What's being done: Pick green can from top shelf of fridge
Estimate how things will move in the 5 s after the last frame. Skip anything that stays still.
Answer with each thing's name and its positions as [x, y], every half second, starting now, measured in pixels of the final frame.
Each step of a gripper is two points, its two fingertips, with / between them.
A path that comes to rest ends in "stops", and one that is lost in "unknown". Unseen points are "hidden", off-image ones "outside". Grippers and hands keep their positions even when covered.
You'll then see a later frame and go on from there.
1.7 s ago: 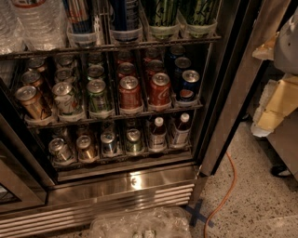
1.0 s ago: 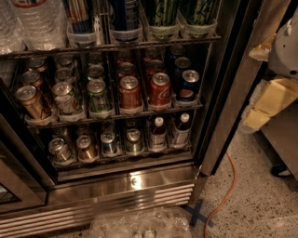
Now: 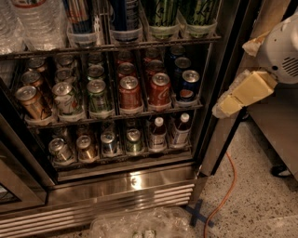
robot gripper with yellow fingers: [216, 113]/[244, 46] [198, 98]/[227, 51] [180, 84]/[209, 56] [169, 74]/[198, 59] [164, 68]/[192, 55] [155, 61]/[185, 50] [146, 58]/[179, 47] [149, 49]/[191, 36] [164, 37]/[217, 17] [167, 29]/[217, 11] [170, 20]/[217, 5]

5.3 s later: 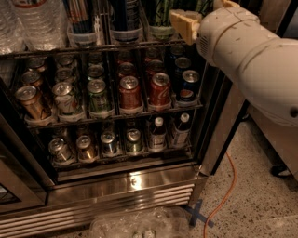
green LaCroix can: [200, 10] [200, 10] [200, 10] [200, 10] [200, 9] [200, 8] [200, 8] [198, 9] [198, 9] [199, 7] [201, 0]
robot gripper with yellow fingers: [172, 15]/[217, 1] [176, 14]/[221, 2] [178, 12]/[222, 1] [180, 9]/[222, 0] [183, 6]/[222, 0] [184, 2]/[223, 0] [183, 3]/[220, 0] [182, 10]/[217, 4] [183, 10]/[214, 4] [184, 7]/[215, 1] [185, 0]/[216, 0]

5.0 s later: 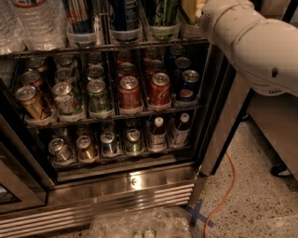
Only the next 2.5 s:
green LaCroix can: [201, 0] [198, 2] [194, 9] [199, 28] [193, 46] [182, 64]
robot gripper with yellow fingers: [185, 0]/[216, 0] [182, 2]/[212, 0] [175, 7]/[203, 1] [179, 31]/[206, 25] [172, 51]/[199, 44] [160, 69]/[188, 62]

